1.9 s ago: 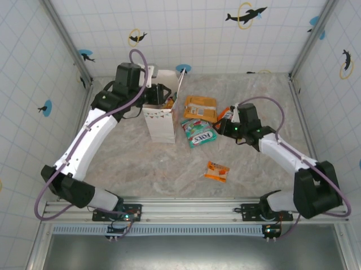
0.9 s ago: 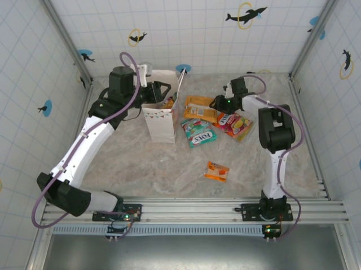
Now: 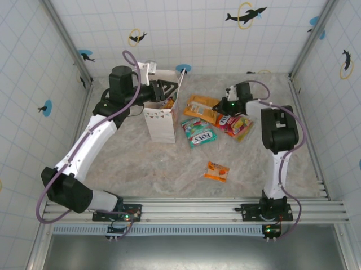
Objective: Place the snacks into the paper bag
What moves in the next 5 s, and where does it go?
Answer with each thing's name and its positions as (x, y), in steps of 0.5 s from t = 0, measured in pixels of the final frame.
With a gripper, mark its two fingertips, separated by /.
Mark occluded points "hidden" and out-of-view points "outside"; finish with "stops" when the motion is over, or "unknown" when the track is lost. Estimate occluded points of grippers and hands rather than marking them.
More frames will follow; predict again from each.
large yellow-orange snack pouch: (202, 108) (206, 103) (209, 111) (208, 121) (204, 111) (199, 90) (194, 70) (175, 53) (160, 61) (157, 83) (158, 89)
robot's left gripper: (171, 85)/(177, 85) (179, 97)/(186, 102) (191, 115)/(196, 130) (198, 123)/(200, 139) (200, 127)/(200, 134) (205, 112)/(206, 114) (198, 80)/(198, 80) (163, 55)/(163, 55) (151, 66)/(151, 66) (152, 85)/(152, 85) (153, 89)/(160, 87)
robot's right gripper: (213, 108)/(213, 108) (218, 95)/(219, 95) (223, 113)/(223, 113) (219, 120)/(219, 120) (219, 122)/(219, 122) (226, 110)/(231, 115) (236, 105)/(241, 110) (235, 108)/(240, 114) (230, 112)/(235, 117) (229, 115)/(234, 120) (229, 116)/(234, 121)

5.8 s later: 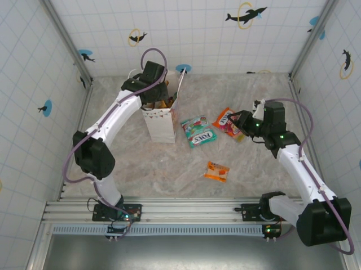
teal Fox's candy bag: (199, 131) (199, 131) (199, 131) (199, 131) (198, 131) (203, 131) (211, 117) (210, 96) (199, 87) (185, 80) (172, 69)
robot's left gripper: (157, 94)/(163, 93) (159, 91)/(166, 90) (160, 87)/(168, 85) (164, 91)/(171, 91) (163, 90)/(170, 90) (163, 89)/(170, 89) (169, 91)/(175, 91) (176, 94)/(180, 93) (180, 94)/(183, 93) (183, 92)/(184, 92) (169, 76)/(170, 76)
robot's right gripper: (228, 116)/(233, 121) (226, 122)/(232, 127) (220, 133)/(227, 137) (207, 123)/(213, 124) (202, 127)/(207, 128) (206, 128)/(207, 128) (217, 114)/(218, 114) (223, 91)/(224, 92) (208, 81)/(209, 81) (203, 83)/(203, 83) (204, 88)/(207, 89)

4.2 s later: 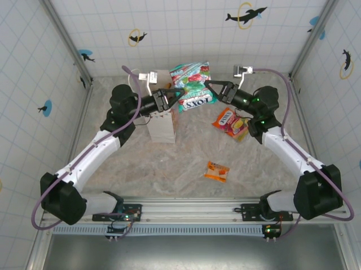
teal Fox's candy bag: (193, 86) (180, 75) (164, 62) (152, 78) (151, 83) (151, 86) (151, 89) (151, 92) (153, 99) (159, 99) (160, 98)
robot's left gripper: (181, 92)/(184, 92) (182, 92)/(183, 92) (158, 69)/(160, 69) (150, 79)/(152, 80) (149, 83)/(152, 83) (151, 83)/(153, 84) (149, 82)/(151, 83) (150, 90)/(152, 90) (151, 93)/(153, 93) (153, 85)/(161, 86) (162, 92)/(169, 93)
robot's right gripper: (206, 82)/(206, 82) (203, 84)/(203, 85) (206, 92)/(208, 93) (206, 97)/(210, 98) (210, 99)/(213, 101) (212, 99)/(216, 101) (213, 99)/(217, 101) (213, 99)/(217, 102) (214, 100)/(218, 102) (214, 100)/(218, 103) (221, 112)/(226, 115)

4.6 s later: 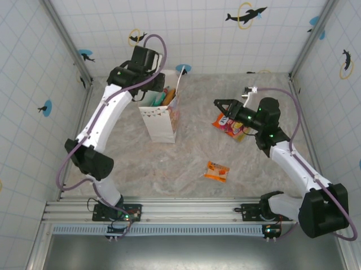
orange and pink Fox's candy bag: (233, 124) (233, 124) (233, 124) (234, 122) (235, 121) (239, 120) (221, 119) (212, 125) (209, 127) (207, 116) (205, 104)
robot's left gripper: (155, 81)/(163, 82) (168, 99)/(174, 100) (175, 100)/(180, 101) (177, 99)/(182, 100) (178, 96)/(183, 97) (180, 98)/(185, 101) (194, 118)/(200, 130) (200, 124)/(204, 137) (203, 124)/(206, 136) (202, 129)/(203, 132) (196, 111)/(198, 114)
robot's right gripper: (215, 101)/(219, 104) (227, 117)/(233, 121) (239, 133)/(247, 139) (238, 132)/(246, 137) (239, 130)/(239, 130) (242, 121)/(242, 121) (228, 116)/(228, 116) (217, 124)/(217, 124) (215, 126)/(215, 126) (218, 121)/(221, 124) (236, 110)/(241, 114)

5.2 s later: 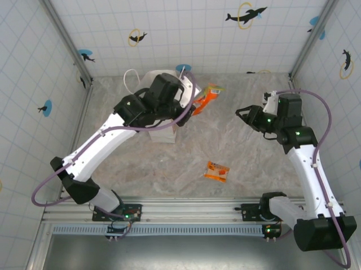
orange and pink Fox's candy bag: (204, 100) (187, 95) (170, 91) (161, 89) (163, 89) (163, 90) (163, 92) stops
robot's left gripper: (192, 106)/(194, 109) (160, 89)/(163, 89) (153, 85)/(156, 85) (162, 96)/(165, 96) (156, 90)/(163, 90) (160, 81)/(164, 81) (155, 96)/(159, 97) (156, 84)/(163, 84) (161, 91)/(167, 92) (166, 108)/(171, 108) (167, 107)/(171, 107)
robot's right gripper: (237, 112)/(242, 116) (234, 118)/(239, 122) (231, 122)/(236, 125) (231, 123)/(236, 126) (231, 123)/(236, 126) (230, 123)/(235, 127) (229, 126)/(235, 129) (229, 126)/(234, 129) (222, 136)/(229, 139) (226, 177)/(233, 180) (221, 176)/(228, 179)

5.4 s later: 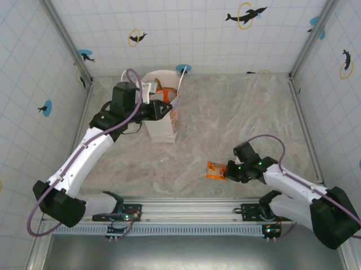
small orange snack packet: (217, 171) (215, 155) (206, 143) (194, 134) (192, 126) (194, 117) (191, 117) (189, 116) (169, 89) (158, 79) (160, 88)
robot's left gripper: (167, 107)/(171, 107) (168, 107)/(174, 107) (173, 107)/(179, 108) (177, 109)/(182, 111) (177, 113)/(182, 115) (178, 116)/(183, 117) (182, 117)/(183, 118) (182, 115)/(182, 115) (163, 90)/(163, 90) (152, 79)/(152, 79) (152, 83)/(157, 78)
robot's right gripper: (224, 175)/(225, 175) (223, 161)/(224, 161) (210, 144)/(210, 144) (201, 137)/(201, 137) (200, 133)/(200, 133) (202, 123)/(202, 123) (199, 124)/(199, 124) (198, 123)/(200, 122) (203, 117)/(207, 116) stops

